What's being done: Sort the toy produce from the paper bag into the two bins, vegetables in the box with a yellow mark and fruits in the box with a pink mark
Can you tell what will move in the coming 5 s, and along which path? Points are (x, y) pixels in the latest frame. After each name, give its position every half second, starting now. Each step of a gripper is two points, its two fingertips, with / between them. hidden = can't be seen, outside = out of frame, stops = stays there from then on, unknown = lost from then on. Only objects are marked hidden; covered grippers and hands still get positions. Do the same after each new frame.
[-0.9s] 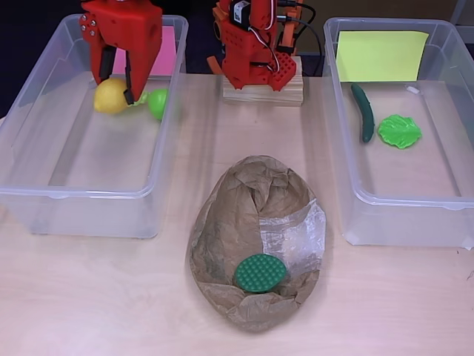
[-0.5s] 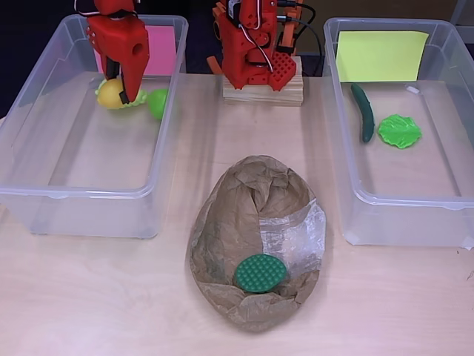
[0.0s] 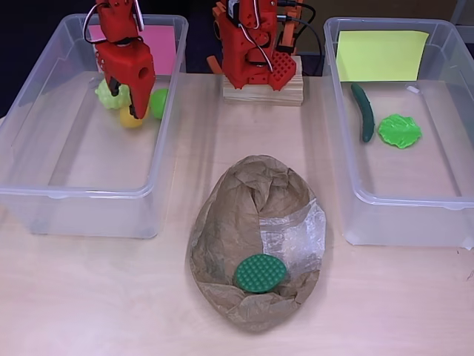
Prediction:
dark green bumpy oval toy: (261, 273) (261, 273) (261, 273) (261, 273) (260, 271) (255, 261) (251, 253) (251, 250) (257, 241) (304, 186) (352, 131)
gripper: (133, 116)/(114, 99) (98, 97)/(51, 71) (174, 155)/(109, 155) (264, 221)/(215, 234) (284, 245)/(234, 272) (282, 266)/(233, 301) (276, 256)/(243, 278) (274, 237)/(229, 262) (273, 231)/(243, 247) (298, 169)/(260, 180) (400, 83)/(362, 87)

